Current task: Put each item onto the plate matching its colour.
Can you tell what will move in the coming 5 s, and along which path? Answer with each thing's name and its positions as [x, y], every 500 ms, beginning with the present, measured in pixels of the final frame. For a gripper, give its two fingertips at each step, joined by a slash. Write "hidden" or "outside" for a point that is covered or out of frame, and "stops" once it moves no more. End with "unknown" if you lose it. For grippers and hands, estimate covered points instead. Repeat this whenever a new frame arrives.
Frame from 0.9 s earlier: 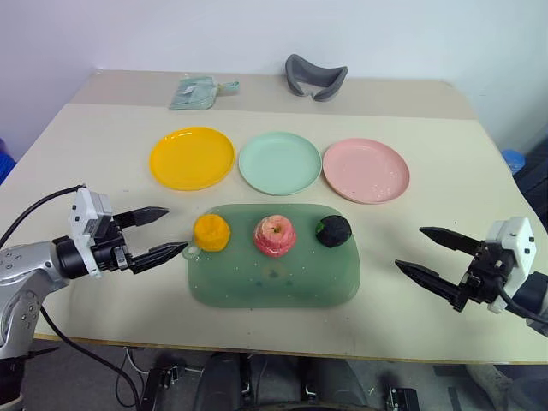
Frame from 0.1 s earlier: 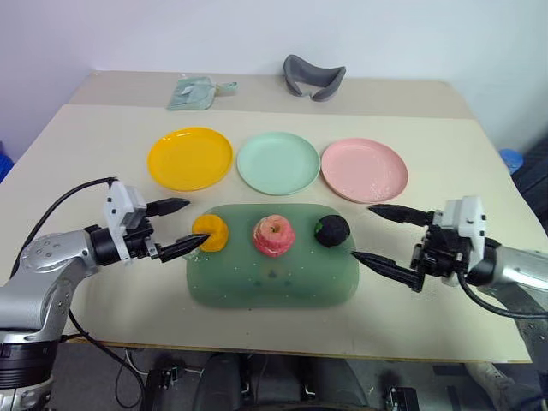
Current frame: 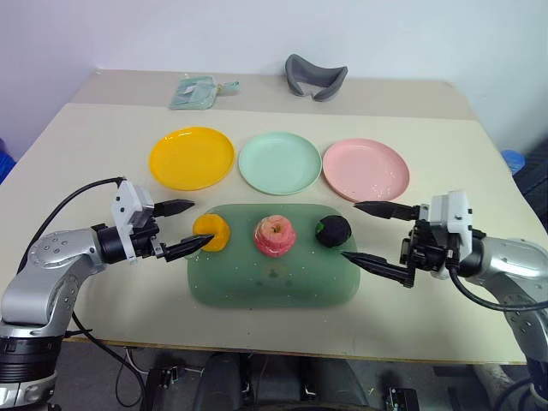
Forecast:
yellow-orange fruit: [211, 232] [211, 232] [212, 231] [201, 167] [195, 146] stops
pink-red apple: [274, 235] [274, 235] [274, 235] [274, 235] [274, 235] [274, 235] [274, 235] [274, 235] [274, 235] [273, 234] [295, 166]
left gripper: [195, 203]/[215, 235] [211, 210]/[230, 239] [208, 216]/[231, 241] [193, 158]/[226, 171] [180, 140]/[208, 136] [172, 135]/[212, 131] [180, 176]/[204, 198] [179, 209]/[192, 247] [177, 223]/[186, 265] [177, 222]/[186, 266] [202, 197]/[219, 235]
right gripper: [354, 205]/[341, 253] [317, 197]/[314, 247] [319, 198]/[313, 245] [316, 189]/[308, 236] [312, 176]/[299, 220] [311, 173]/[296, 217] [296, 194]/[285, 236] [284, 206]/[276, 246] [279, 210]/[271, 248] [280, 214]/[272, 244] [308, 151]/[294, 173]

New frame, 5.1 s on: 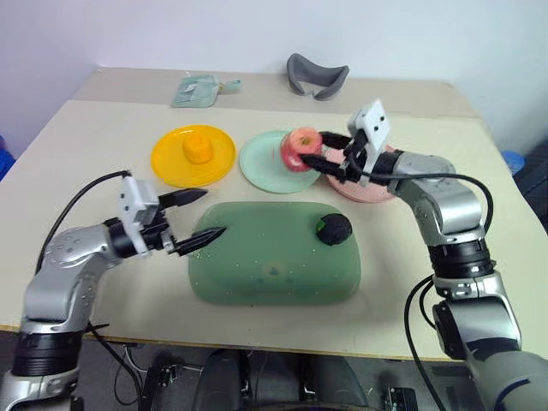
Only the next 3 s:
pink-red apple: [301, 149] [349, 149] [350, 152] [350, 155] stops
dark green round fruit: [333, 230] [333, 230] [333, 230] [333, 230] [323, 220] [299, 195] [275, 170]
left gripper: [208, 191]/[227, 228] [231, 175]/[255, 206] [233, 176]/[256, 207] [235, 177]/[257, 208] [232, 179]/[255, 210] [221, 184]/[247, 214] [210, 190]/[238, 218]
right gripper: [315, 134]/[299, 156] [360, 140]/[342, 150] [356, 169]/[336, 185] [351, 198]/[329, 220] [334, 202]/[312, 225] [312, 175]/[288, 196] [289, 148]/[264, 167]

